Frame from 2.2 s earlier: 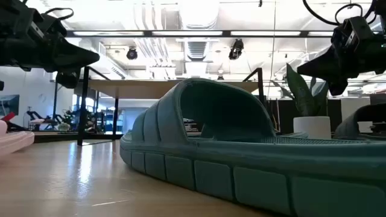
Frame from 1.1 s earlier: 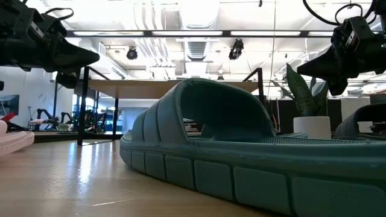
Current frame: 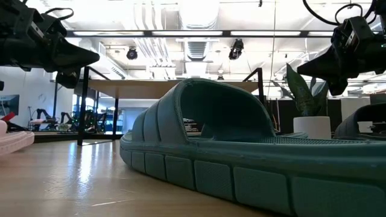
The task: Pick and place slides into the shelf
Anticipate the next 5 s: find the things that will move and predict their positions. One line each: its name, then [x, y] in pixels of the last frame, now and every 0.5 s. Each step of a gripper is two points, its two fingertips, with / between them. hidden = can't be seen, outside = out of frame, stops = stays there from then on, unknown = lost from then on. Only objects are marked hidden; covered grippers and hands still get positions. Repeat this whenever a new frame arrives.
robot's left gripper: [98, 65]/[98, 65] [98, 65]/[98, 65] [98, 66]/[98, 65] [100, 40]/[100, 40] outside outside outside outside outside outside [99, 27]/[99, 27]
robot's right gripper: [297, 72]/[297, 72] [297, 72]/[297, 72] [297, 71]/[297, 72] [296, 39]/[296, 40] [298, 26]/[298, 26] outside [289, 8]/[289, 8] outside outside [355, 36]/[362, 43] [343, 40]/[352, 47]

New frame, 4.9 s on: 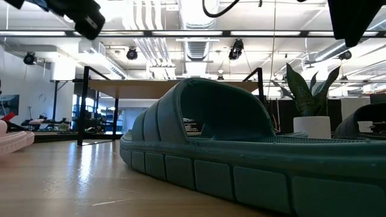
green slide sandal: [218, 134] [218, 134] [218, 134] [218, 134] [218, 134] [218, 134] [218, 133] [217, 131] [211, 131] [192, 95] [158, 37]
green slide sandal: [256, 152] [256, 152] [256, 152] [256, 152] [256, 152] [256, 152] [256, 152] [256, 152] [256, 152] [252, 151] [244, 149]
robot's left gripper: [102, 16]/[102, 15] [98, 47]/[98, 47] [125, 47]/[125, 47] [170, 32]/[170, 32] [179, 65]/[185, 50] [205, 59]/[211, 40] [188, 96]/[201, 72] [213, 128]/[233, 104] [234, 119]/[246, 104] [235, 81]/[236, 81] outside
robot's right gripper: [343, 40]/[352, 46] [346, 45]/[355, 50] outside/[317, 12] [320, 8]/[339, 18] outside/[354, 4] outside/[356, 10] [347, 3]/[358, 15] [348, 5]/[359, 17] [349, 6]/[360, 18] [350, 6]/[359, 18] [346, 5]/[355, 17]

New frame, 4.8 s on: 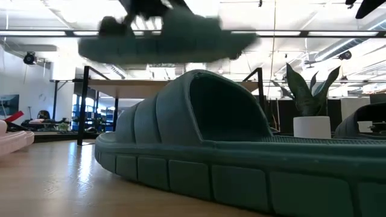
green slide sandal: [169, 42] [142, 30] [146, 48] [150, 66] [151, 71] [150, 70] [151, 63] [150, 69] [150, 71] [153, 71] [170, 71]
robot's left gripper: [192, 19]/[192, 19] [156, 16]/[156, 16] [163, 41]/[163, 41] [165, 56]/[167, 54] [169, 62]/[177, 52] [163, 62]/[171, 52] [168, 49]/[176, 39] [157, 35]/[163, 21] [101, 50]/[101, 39] [114, 75]/[116, 75] [146, 77]/[150, 75]
robot's right gripper: [350, 5]/[359, 17] [341, 5]/[351, 17] outside [231, 10]/[231, 10] [192, 41]/[192, 41] [189, 60]/[189, 60] [188, 77]/[188, 77] [194, 76]/[194, 76] [204, 51]/[204, 51] [209, 42]/[209, 42] [212, 48]/[212, 48]

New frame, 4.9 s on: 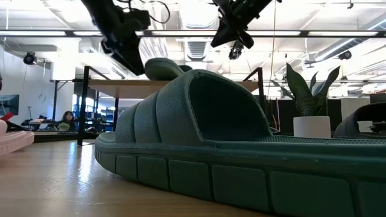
green slide sandal: [168, 71] [179, 72] stops
green slide sandal: [244, 149] [244, 149] [244, 149] [244, 149] [244, 149] [244, 149] [244, 149] [246, 100] [247, 51] [246, 17] [237, 47]
robot's left gripper: [139, 75]/[143, 74] [150, 73]/[153, 68] [129, 24]/[133, 5] [120, 3]/outside [89, 24]/outside [63, 43]/[63, 19] [43, 48]/[38, 22] [41, 39]/[34, 14] [41, 41]/[35, 16] [46, 43]/[40, 19] [75, 9]/outside
robot's right gripper: [211, 47]/[211, 47] [223, 49]/[223, 49] [275, 15]/[275, 17] outside/[330, 6] outside/[337, 24] outside/[276, 22] [168, 59]/[204, 98] [211, 128]/[216, 132] [216, 16]/[217, 17] [234, 11]/[234, 11] [230, 49]/[231, 49]

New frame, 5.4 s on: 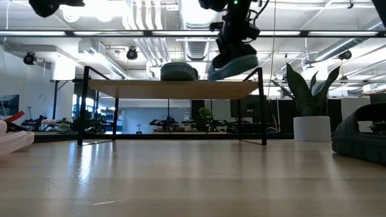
green slide sandal: [179, 72] [179, 72] [179, 72] [180, 72] [180, 72] [180, 71] [180, 71] [180, 71] [180, 71] [180, 71] [168, 71]
green slide sandal: [232, 66] [221, 73] [217, 72] [221, 72] [222, 71] [223, 71] [225, 73] [225, 73] [225, 73] [225, 73] [207, 71]
robot's left gripper: [89, 7]/[89, 3] [100, 12]/[100, 12] [129, 38]/[129, 38] [139, 43]/[139, 43] [138, 37]/[138, 37] [139, 41]/[139, 41] [142, 40]/[142, 40] [136, 46]/[136, 46] [142, 54]/[142, 54] [130, 52]/[130, 52] [121, 56]/[121, 56]
robot's right gripper: [223, 64]/[224, 65] [214, 73]/[214, 73] [210, 70]/[210, 71] [211, 75]/[211, 76] [208, 77]/[211, 79] [207, 63]/[211, 66] [206, 58]/[213, 62] [225, 40]/[229, 42] [247, 63]/[247, 63] [235, 82]/[235, 82] [217, 82]/[217, 82]

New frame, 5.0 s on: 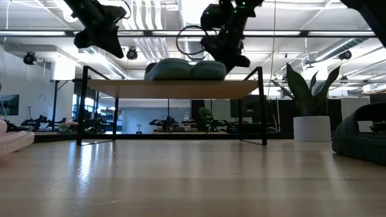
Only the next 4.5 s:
green slide sandal: [168, 71] [159, 70] [161, 69] [162, 70] [159, 71] [155, 71] stops
green slide sandal: [207, 71] [198, 70] [199, 70] [202, 70] [198, 70] [193, 70] [191, 70] [192, 70] [193, 71] [196, 71]
robot's left gripper: [121, 56]/[121, 56] [124, 60]/[124, 60] [137, 78]/[137, 78] [142, 74]/[142, 74] [128, 64]/[129, 64] [123, 64]/[123, 64] [122, 60]/[122, 60] [137, 74]/[137, 74] [127, 66]/[127, 66] [116, 51]/[116, 51]
robot's right gripper: [217, 82]/[217, 82] [220, 75]/[220, 75] [220, 76]/[220, 76] [220, 76]/[220, 76] [222, 78]/[222, 78] [211, 79]/[211, 79] [223, 80]/[223, 80] [221, 80]/[221, 80] [223, 79]/[223, 79] [210, 73]/[210, 74]

